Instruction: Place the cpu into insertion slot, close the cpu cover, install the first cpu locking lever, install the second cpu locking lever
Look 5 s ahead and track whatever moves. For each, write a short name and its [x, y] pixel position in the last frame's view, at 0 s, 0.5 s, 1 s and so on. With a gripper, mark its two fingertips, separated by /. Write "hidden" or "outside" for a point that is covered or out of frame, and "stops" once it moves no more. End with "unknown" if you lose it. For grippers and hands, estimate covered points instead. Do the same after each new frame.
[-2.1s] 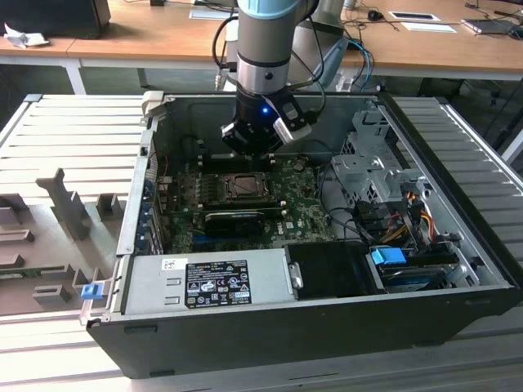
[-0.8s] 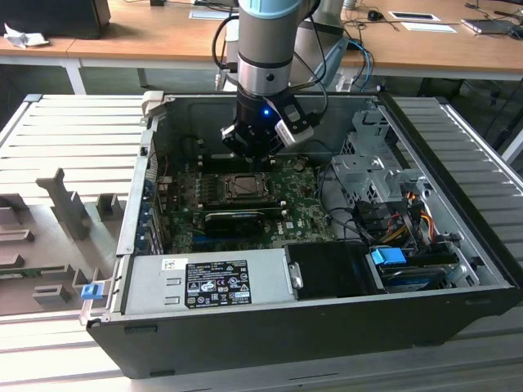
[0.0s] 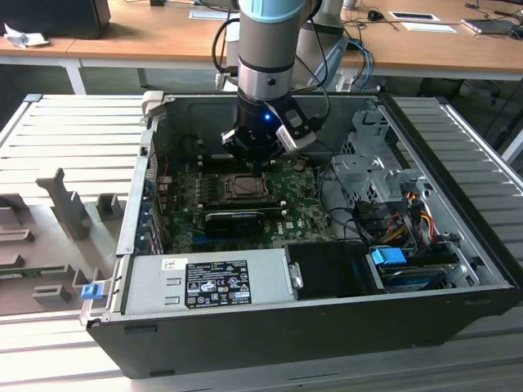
gripper: [260, 182]/[260, 182] [261, 187]/[261, 187] [261, 190]/[261, 190] [262, 190]/[262, 190] [262, 195]/[262, 195] [259, 198]/[258, 198] [249, 200]/[249, 200] [240, 204]/[240, 204] [237, 209]/[237, 209] stops

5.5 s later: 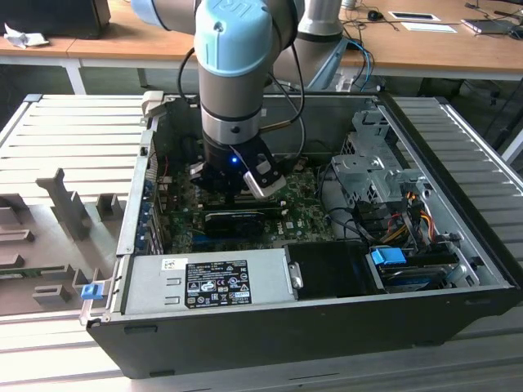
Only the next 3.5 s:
gripper: [235, 211]/[234, 211] [232, 210]/[231, 211] [230, 211]/[230, 211] [230, 211]/[230, 211] [230, 211]/[229, 211] [230, 210]/[229, 210] [228, 209]/[227, 209] [227, 204]/[227, 204]

